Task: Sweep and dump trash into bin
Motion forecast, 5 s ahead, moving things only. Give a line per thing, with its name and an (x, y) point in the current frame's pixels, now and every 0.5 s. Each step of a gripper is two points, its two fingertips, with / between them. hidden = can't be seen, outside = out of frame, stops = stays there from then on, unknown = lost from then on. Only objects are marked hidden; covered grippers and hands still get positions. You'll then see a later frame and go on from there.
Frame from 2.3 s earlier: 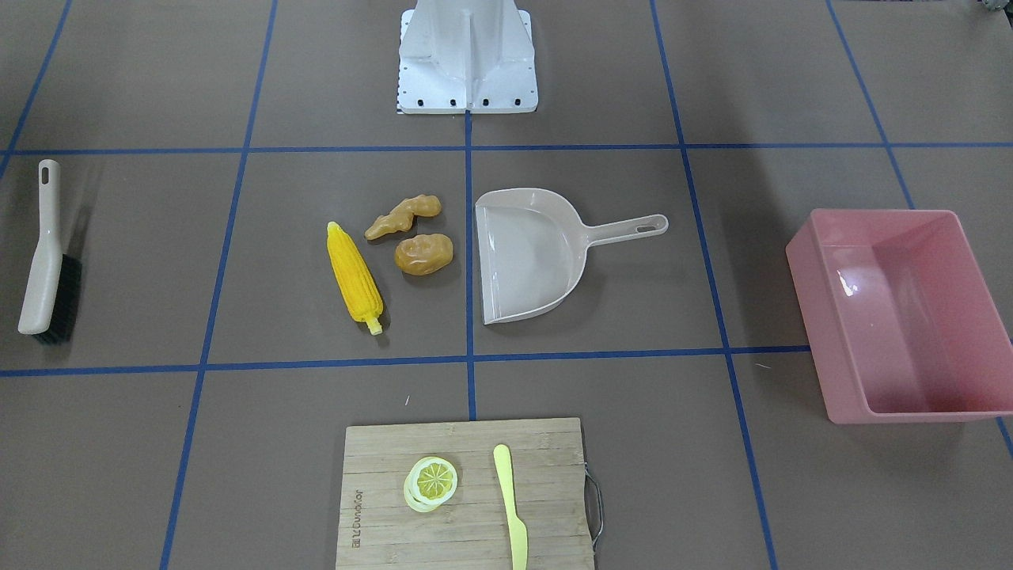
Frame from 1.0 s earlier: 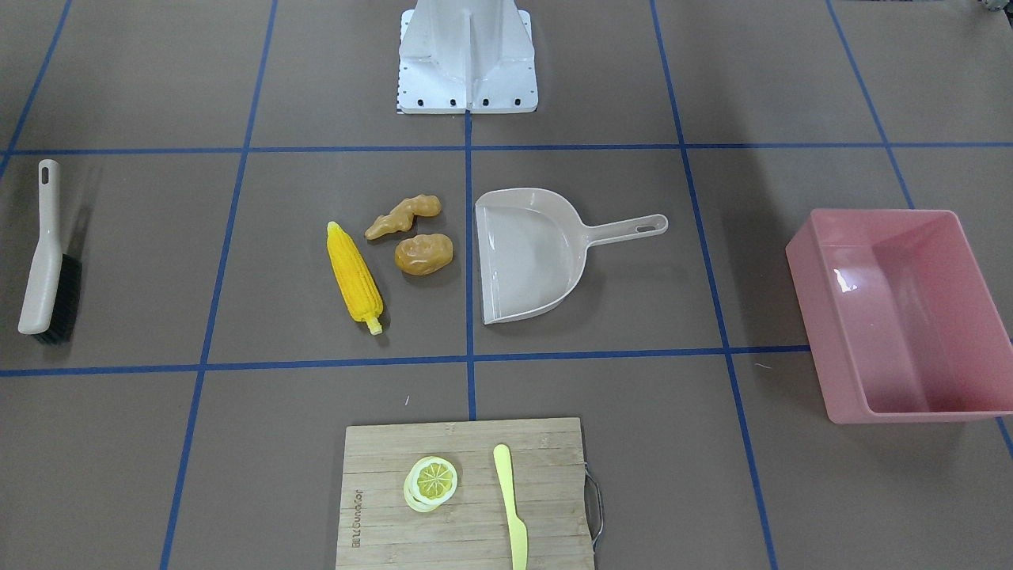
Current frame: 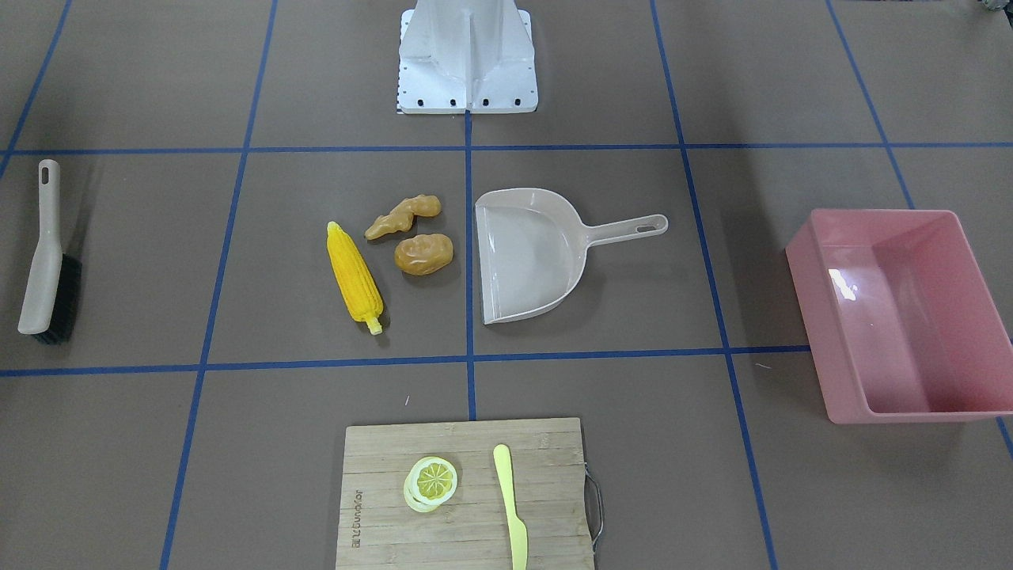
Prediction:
white brush with black bristles: (48, 266) (48, 266) (48, 266) (48, 266) (48, 266) (48, 266) (48, 266) (49, 266) (60, 264) (71, 262) (139, 269)
robot's left gripper: outside outside/(997, 214) (926, 228)/(866, 196) (767, 217)/(724, 172) (705, 214)/(678, 165) (671, 243)/(659, 194) (654, 246)/(644, 197) (652, 251)/(643, 202) (657, 260)/(646, 212) (656, 261)/(643, 213) (645, 255)/(632, 208)
robot's right gripper: outside outside (10, 180)/outside (57, 200)/outside (74, 203)/(13, 213) (77, 204)/(20, 212) (72, 207)/(35, 212) (64, 210)/(48, 212) (66, 202)/(49, 206) (87, 194)/(68, 197) (134, 190)/(113, 194)

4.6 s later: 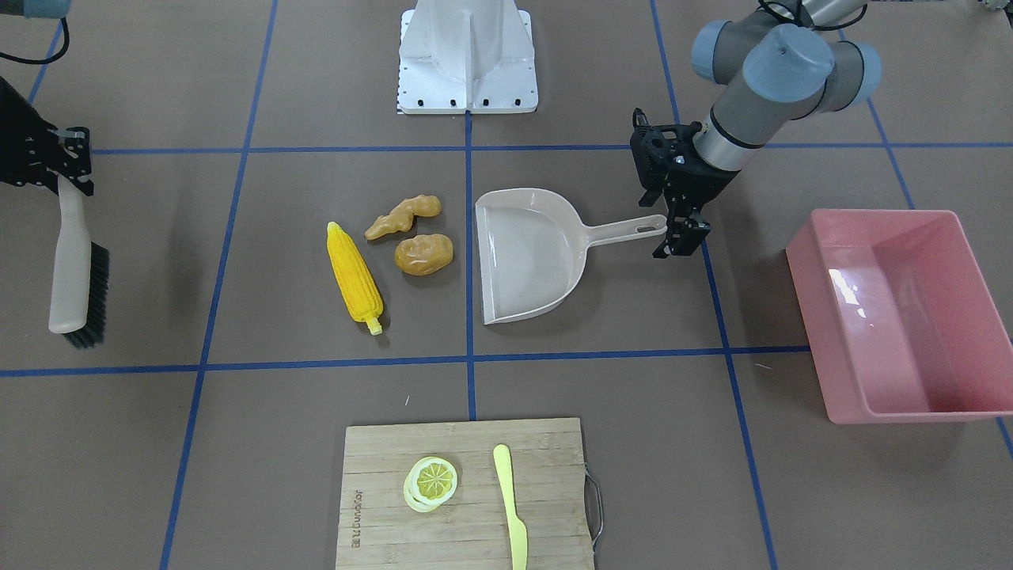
white brush with black bristles: (74, 261) (165, 272) (250, 281) (280, 268) (310, 255) (338, 247) (362, 241) (386, 236) (410, 231) (442, 224) (468, 216)
yellow corn cob: (355, 277) (355, 277) (355, 277) (355, 277) (355, 277) (369, 272) (392, 267) (416, 264) (440, 261) (473, 256) (498, 253)
brown potato: (423, 253) (423, 253) (423, 253) (423, 253) (423, 253) (423, 253) (434, 249) (455, 242) (478, 235) (509, 229) (531, 224)
tan ginger root: (404, 215) (404, 215) (404, 215) (404, 215) (404, 215) (410, 212) (419, 205) (428, 197) (436, 190) stops
robot's right gripper: (94, 190)/(74, 194) (155, 195)/(135, 199) (234, 215)/(216, 219) (278, 203)/(261, 206) (303, 190)/(287, 192) (331, 188)/(316, 190) (361, 187)/(346, 188) (395, 185)/(381, 187) (417, 177)/(403, 179) (444, 167)/(430, 169) (480, 162)/(467, 165)

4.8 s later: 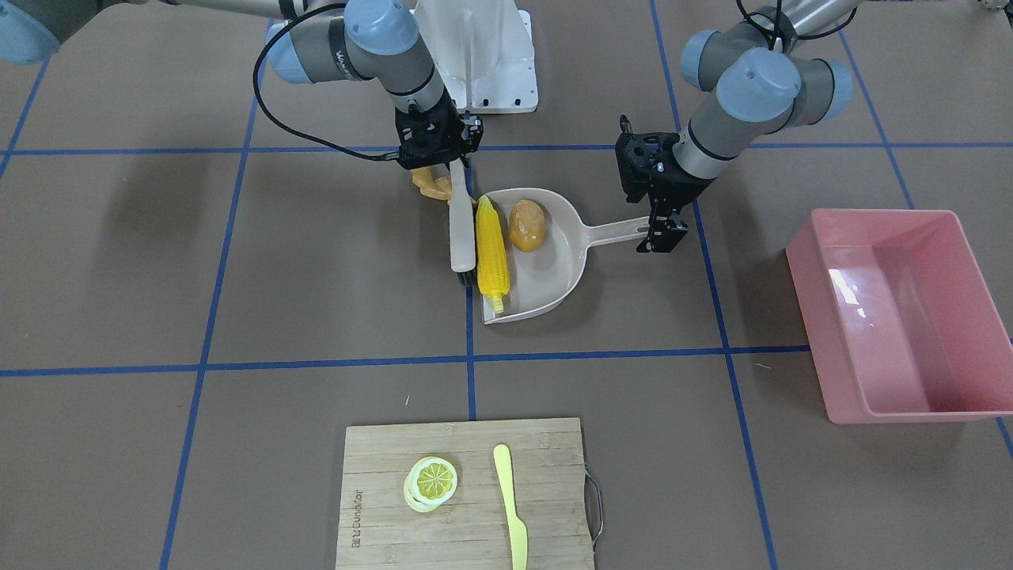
white brush with black bristles: (461, 220) (477, 211) (494, 201) (472, 187) (442, 171) (412, 155) (403, 144) (399, 134) (402, 137) (410, 149) (424, 161)
yellow corn cob: (491, 253) (508, 253) (525, 252) (527, 251) (526, 250) (524, 249) (525, 250) stops
brown potato: (527, 225) (536, 223) (546, 220) (548, 220) (548, 219) (548, 219) (549, 222) (552, 226) stops
robot's left gripper: (639, 254)/(629, 208) (639, 254)/(630, 209) (639, 254)/(629, 209) (637, 252)/(628, 211) (632, 248)/(626, 222) (631, 254)/(626, 231) (630, 263)/(627, 239) (627, 275)/(623, 251) (624, 287)/(620, 263) stops
robot's right gripper: (465, 166)/(452, 169) (498, 154)/(484, 157) (514, 143)/(502, 146) (472, 129)/(458, 130) (435, 112)/(421, 112) (432, 94)/(418, 93) (416, 85)/(402, 83) (416, 72)/(403, 71) (419, 79)/(406, 78) (429, 94)/(416, 93) (443, 105)/(430, 105)

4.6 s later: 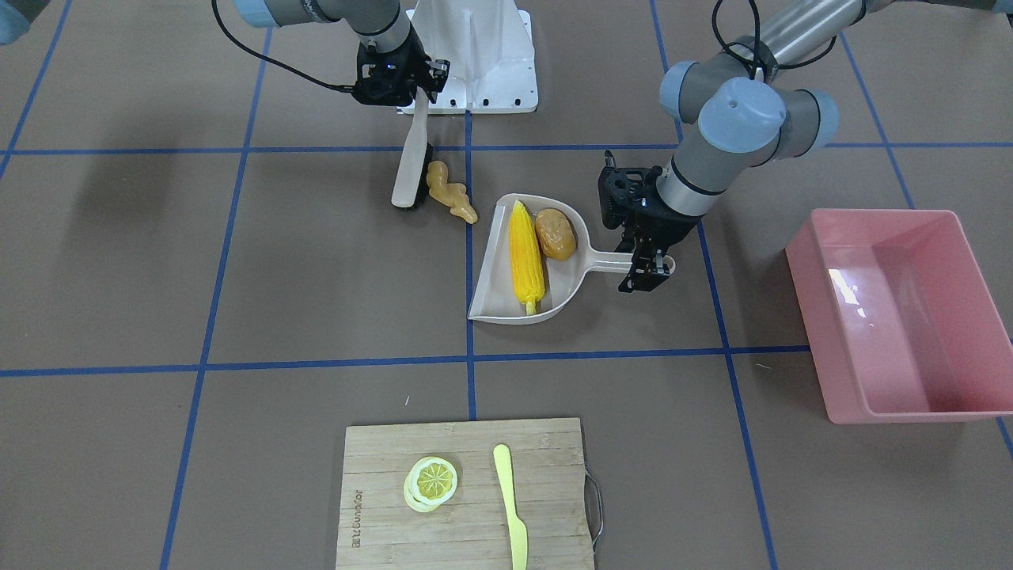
white brush with black bristles: (413, 154) (428, 163) (442, 173) (456, 184) (470, 198) (481, 209) (487, 215) (494, 220) (489, 213) (475, 200) (462, 187)
tan ginger root: (449, 193) (461, 200) (473, 206) (485, 212) (499, 217) (509, 220) stops
robot's left gripper: (621, 292)/(618, 268) (621, 293)/(618, 268) (623, 294)/(620, 269) (628, 297)/(625, 273) (630, 299)/(627, 274) (631, 300)/(627, 275) (631, 300)/(628, 275) (634, 303)/(630, 276) (637, 307)/(632, 273) (643, 310)/(639, 263) (650, 305)/(649, 257)
robot's right gripper: (434, 99)/(421, 99) (447, 108)/(434, 108) (461, 118)/(448, 119) (477, 127)/(464, 128) (490, 138)/(478, 139) (505, 153)/(493, 155) (514, 158)/(503, 159) (523, 161)/(512, 162) (526, 161)/(515, 162) (523, 148)/(511, 149) (496, 128)/(485, 129)

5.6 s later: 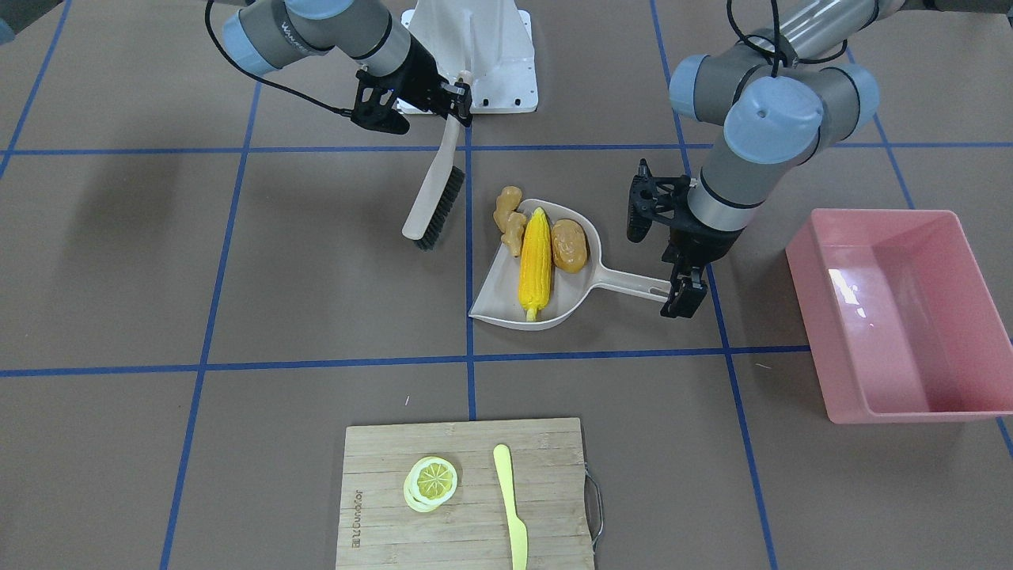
white brush with black bristles: (438, 182) (433, 179) (427, 176) (420, 173) (410, 169) (401, 165) (402, 161) (405, 157) (408, 158) (411, 160) (422, 158)
tan ginger root: (511, 222) (511, 222) (511, 222) (511, 222) (511, 222) (511, 222) (502, 225) (490, 229) stops
robot's left gripper: (667, 319)/(667, 268) (667, 322)/(667, 270) (657, 319)/(658, 272) (652, 315)/(654, 274) (651, 313)/(653, 279) (651, 305)/(652, 289) (650, 301)/(650, 291) (649, 297)/(649, 294) (651, 296)/(651, 294) (658, 287)/(658, 286) (670, 274)/(670, 272)
robot's right gripper: (472, 125)/(460, 123) (466, 120)/(454, 118) (462, 123)/(450, 120) (452, 117)/(439, 115) (435, 119)/(422, 116) (432, 113)/(419, 110) (435, 101)/(422, 97) (437, 95)/(423, 91) (434, 101)/(420, 98) (439, 97)/(424, 94) (446, 83)/(432, 81)

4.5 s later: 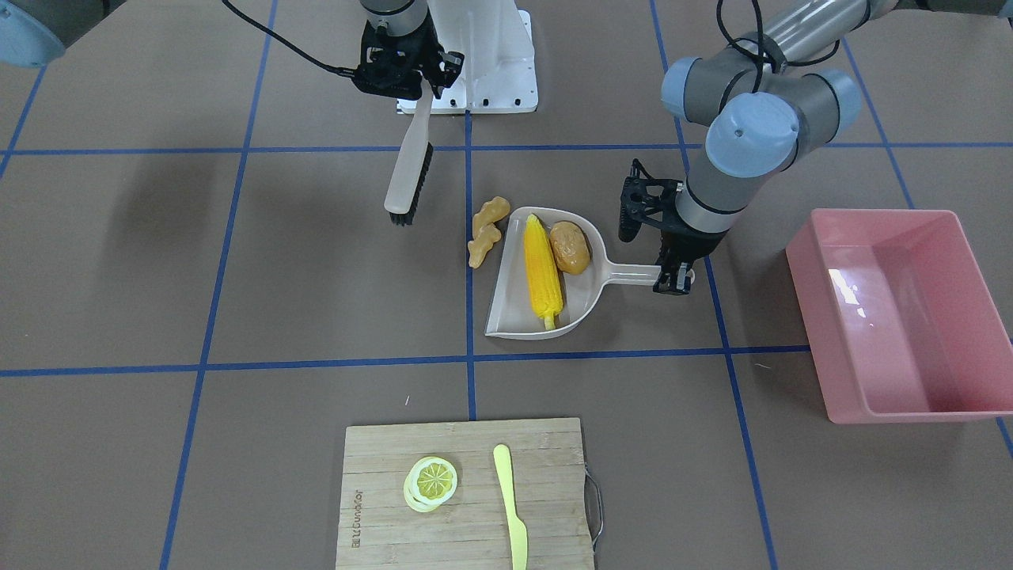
white brush with black bristles: (411, 160) (422, 158) (433, 156) (445, 165) (456, 184) (469, 202) (489, 218) (495, 221) (502, 224) (506, 223) (492, 223)
beige dustpan: (562, 272) (567, 269) (572, 266) (574, 263) (574, 261) (573, 260) (570, 260) (569, 258) (568, 257) (567, 253) (566, 248)
yellow corn cob: (541, 271) (547, 268) (553, 264) (555, 262) (554, 260) (552, 258) (551, 258) (550, 257) (548, 256) (548, 251) (547, 247)
brown potato: (568, 247) (572, 242) (576, 238) (577, 235) (577, 233) (576, 231) (575, 230) (573, 228) stops
tan ginger root: (486, 231) (486, 231) (486, 231) (488, 232) (492, 233) (497, 235) (516, 245) (515, 246) (513, 247) (507, 245) (501, 242)
robot's left gripper: (658, 287)/(658, 285) (670, 274)/(670, 272) (668, 270)/(667, 268) (676, 259)/(676, 257) (671, 256)/(670, 255) (669, 255)/(669, 254) (668, 255)/(667, 254) stops
robot's right gripper: (439, 97)/(424, 94) (446, 83)/(432, 81) (452, 82)/(438, 80) (467, 101)/(453, 99) (472, 117)/(458, 116) (487, 144)/(473, 144) (505, 159)/(491, 160) (516, 165)/(502, 167) (519, 169)/(505, 171) (523, 164)/(509, 166) (518, 158)/(503, 160)

